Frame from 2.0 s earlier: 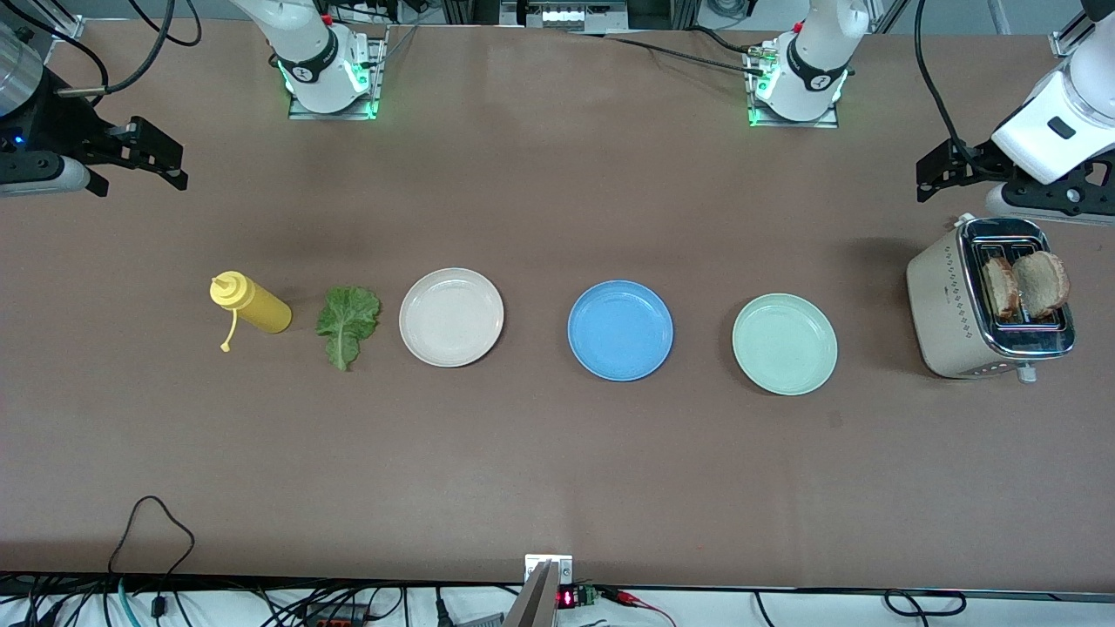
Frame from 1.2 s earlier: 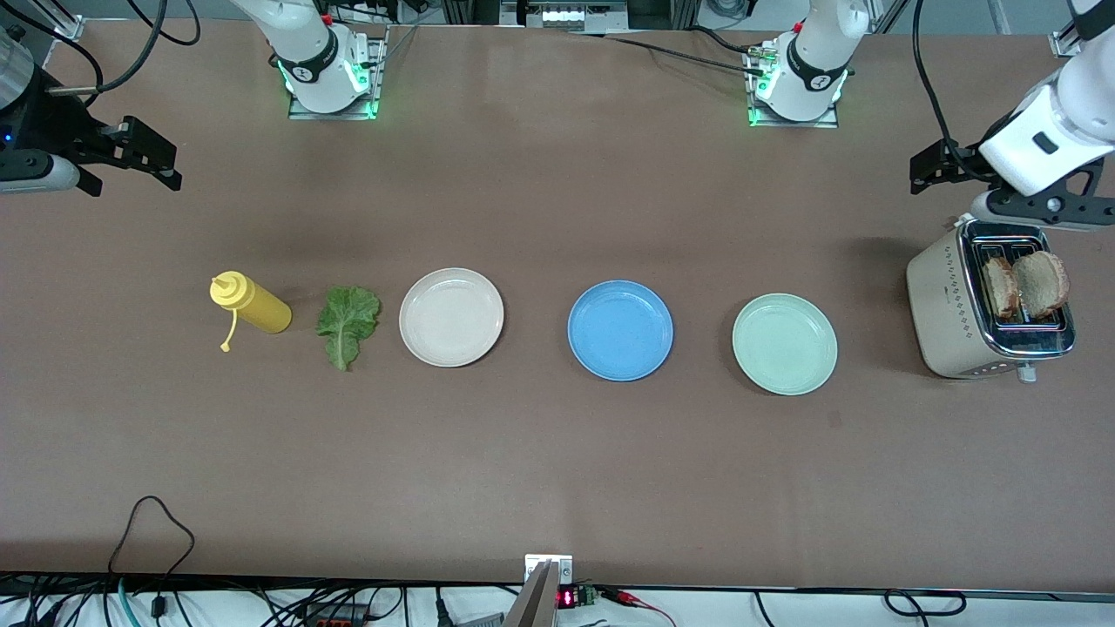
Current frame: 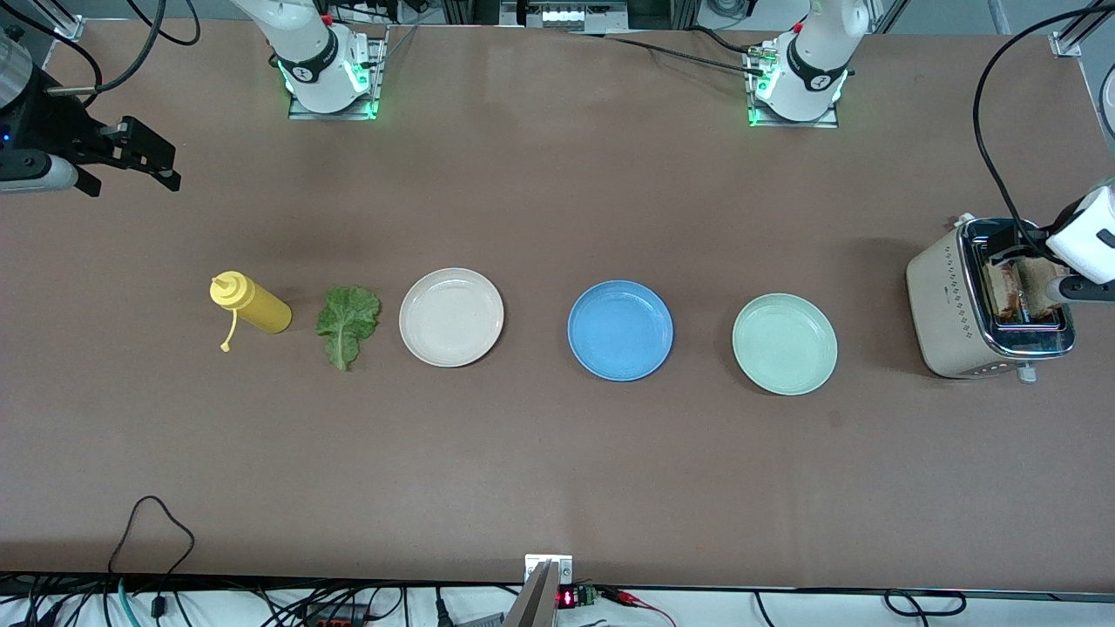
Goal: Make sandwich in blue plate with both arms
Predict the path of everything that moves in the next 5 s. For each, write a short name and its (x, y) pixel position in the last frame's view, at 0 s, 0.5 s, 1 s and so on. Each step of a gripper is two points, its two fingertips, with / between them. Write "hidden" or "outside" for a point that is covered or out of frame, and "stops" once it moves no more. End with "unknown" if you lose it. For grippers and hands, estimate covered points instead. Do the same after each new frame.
bread slice: (1000, 287) (1000, 287) (1000, 287) (1000, 287) (1006, 281) (1020, 251) (960, 229) (813, 250) (705, 295) (657, 311) (637, 314)
robot's left gripper: (996, 259)/(1072, 261) (982, 277)/(1049, 280) (977, 274)/(1038, 277) (988, 281)/(1014, 282) (1006, 282)/(1011, 282) (1055, 226)/(1060, 226) (980, 211)/(985, 212) (829, 232)/(833, 234) (705, 283)/(708, 284) (657, 318)/(659, 320) (644, 319)/(646, 320)
robot's right gripper: (101, 190)/(174, 185) (101, 190)/(174, 185) (101, 190)/(175, 185) (101, 190)/(175, 185) (101, 190)/(175, 185) (102, 191)/(176, 186) (102, 191)/(175, 186) (106, 196)/(179, 191) (141, 228)/(207, 223) (232, 300)/(289, 292) (273, 332)/(323, 324)

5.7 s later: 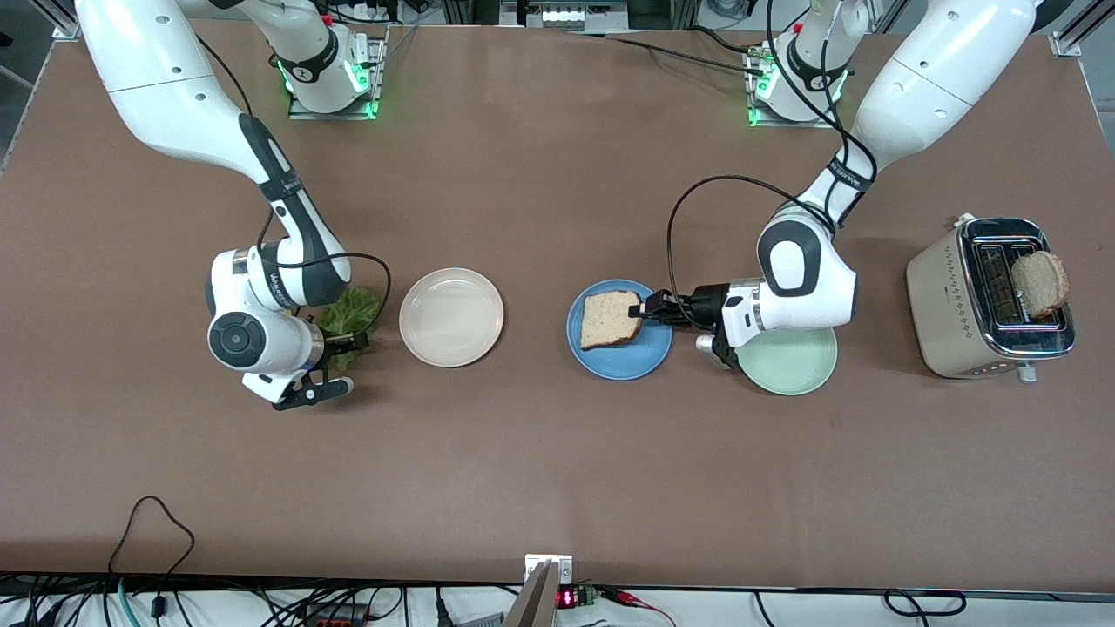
green lettuce leaf: (348, 324) (348, 325) (348, 326) (408, 299) hidden hidden (615, 315) stops
robot's left gripper: (629, 313)/(631, 315) (633, 311)/(645, 321) (671, 292)/(697, 322) (740, 271)/(779, 301) (825, 267)/(879, 295) (901, 244)/(970, 268) (937, 247)/(1008, 263) (943, 226)/(1014, 240) stops
robot's right gripper: (310, 357)/(355, 346) (325, 356)/(341, 353) (333, 360)/(335, 359) (410, 329)/(412, 328) (534, 312)/(535, 310) (610, 322)/(611, 320) (618, 321)/(619, 320) (621, 335)/(630, 319) (590, 353)/(618, 310) (450, 371)/(494, 329) (289, 382)/(340, 345)

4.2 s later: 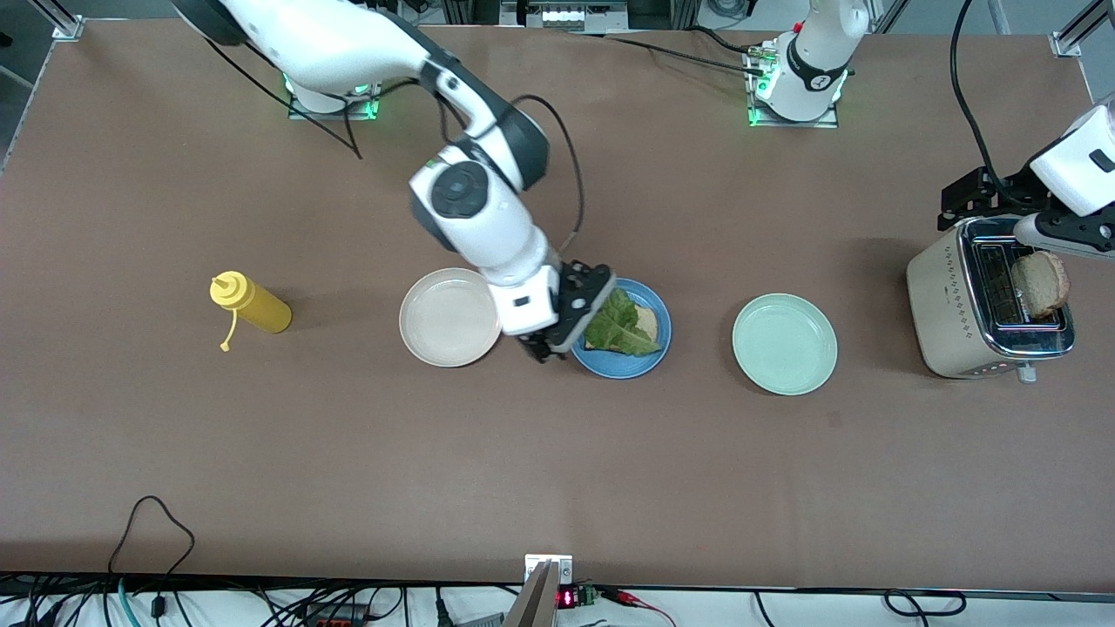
yellow mustard bottle: (253, 303) (253, 303) (253, 303) (253, 303) (253, 303) (253, 303) (253, 303) (253, 304) (255, 309) (286, 326) (356, 329)
robot's right gripper: (558, 358)/(591, 313) (403, 377)/(451, 336) (243, 383)/(292, 342) (180, 338)/(207, 286) (152, 308)/(168, 254) (189, 321)/(206, 273) (215, 325)/(231, 282) (249, 321)/(261, 278) (265, 317)/(272, 289) (310, 345)/(312, 312) (398, 369)/(399, 334)

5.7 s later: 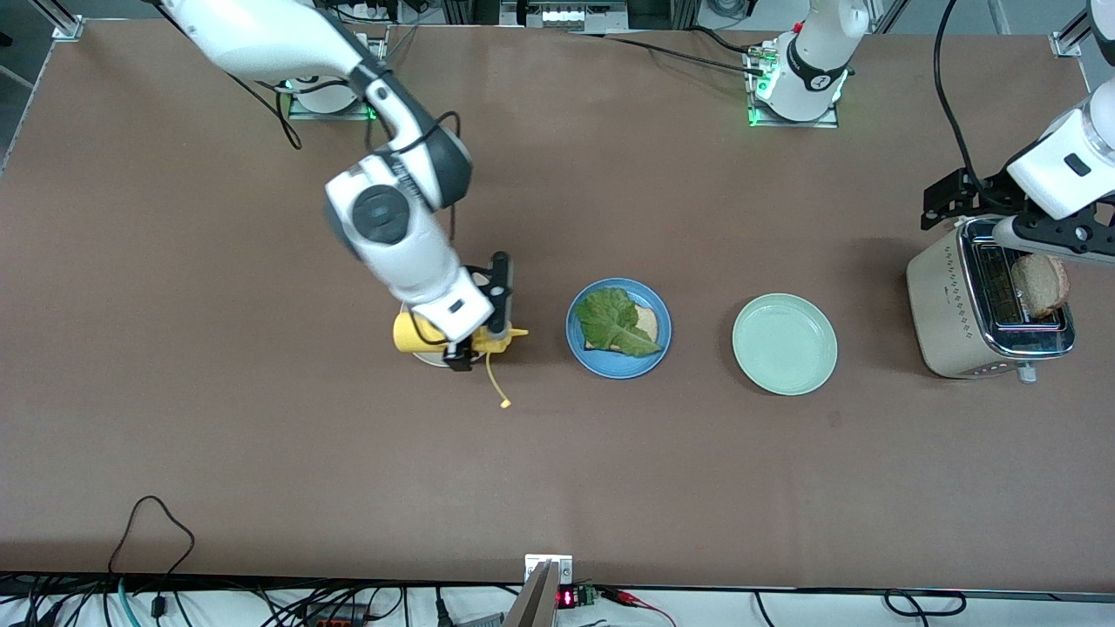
yellow mustard bottle: (453, 333) (490, 325) (522, 319) (516, 320) (494, 326) (441, 325) (328, 314) (251, 307) (261, 308) (258, 308) (252, 306)
bread slice: (1038, 284) (1038, 284) (1038, 284) (1038, 284) (1038, 284) (1038, 284) (1038, 284) (1038, 284) (1038, 284) (1027, 283) (983, 277)
robot's left gripper: (926, 224)/(995, 237) (918, 251)/(987, 264) (908, 250)/(977, 264) (903, 250)/(973, 264) (911, 249)/(979, 260) (976, 261)/(1045, 256) (1034, 279)/(1101, 273) (1041, 289)/(1097, 289) (1042, 285)/(1069, 287) (1049, 281)/(1056, 282) (1109, 236)/outside
robot's right gripper: (471, 360)/(474, 329) (500, 349)/(501, 329) (541, 342)/(540, 325) (539, 347)/(538, 331) (527, 355)/(528, 339) (449, 358)/(454, 334) (311, 335)/(316, 309) (271, 319)/(275, 296) (284, 317)/(286, 297) (278, 318)/(280, 298) (260, 325)/(265, 283)

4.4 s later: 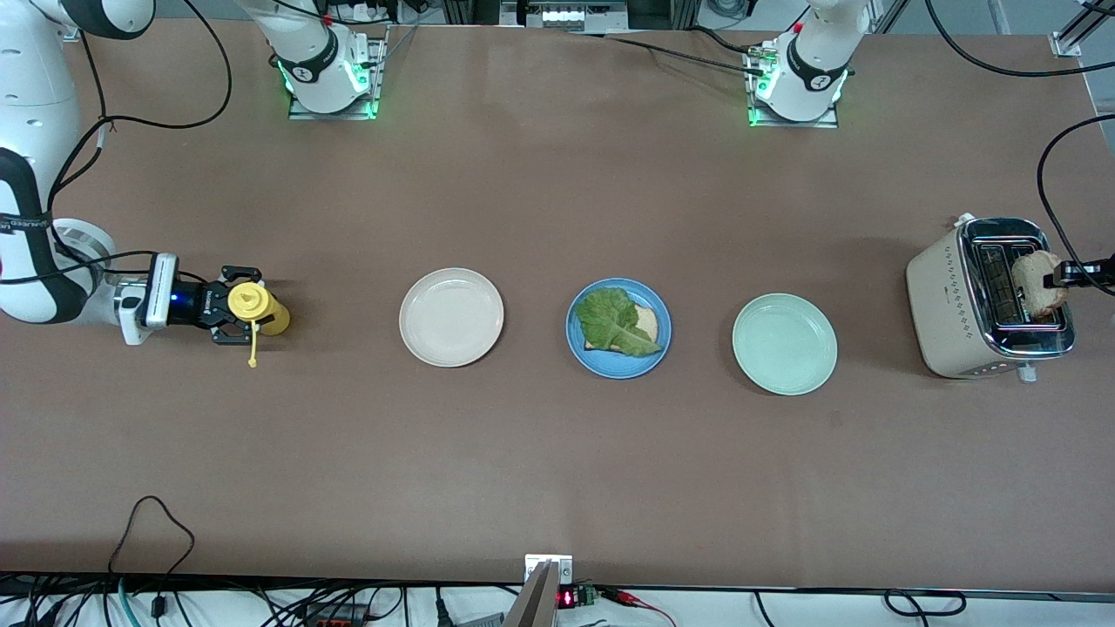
bread slice: (1038, 284) (994, 279) (950, 273) (798, 273) (630, 289) (612, 316) (621, 322) stops
robot's left gripper: (1047, 282)/(1054, 283) (1091, 250)/(1100, 251) (1034, 246)/(1040, 249) (813, 267)/(817, 271) (649, 286)/(652, 288) (631, 316)/(632, 319) (645, 319)/(646, 321) (657, 320)/(664, 332) (710, 315)/(736, 347) (790, 304)/(830, 339) (875, 246)/(933, 276)
robot's right gripper: (280, 318)/(282, 298) (264, 322)/(269, 287) (241, 326)/(248, 280) (177, 314)/(185, 265) (104, 309)/(126, 254) (97, 256)/(152, 214) (135, 226)/(201, 207) (112, 227)/(180, 214) (119, 221)/(188, 217) (102, 220)/(172, 217) (80, 216)/(153, 215)

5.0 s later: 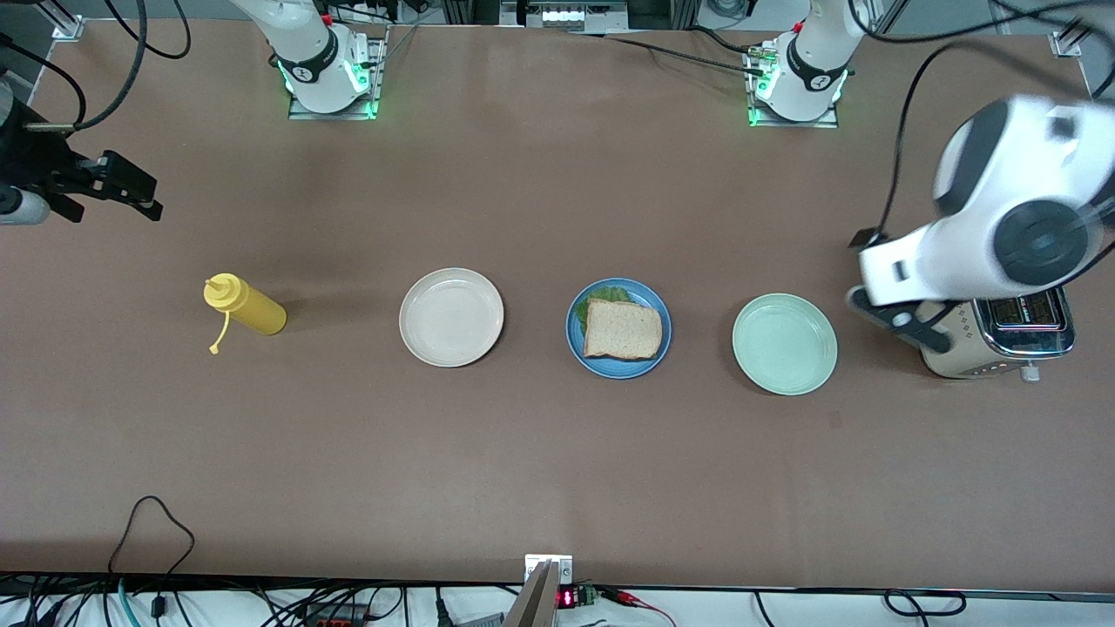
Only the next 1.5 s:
robot's left gripper: (866, 253)/(923, 283) (920, 207)/(991, 235) (926, 199)/(997, 213) (924, 194)/(998, 208)

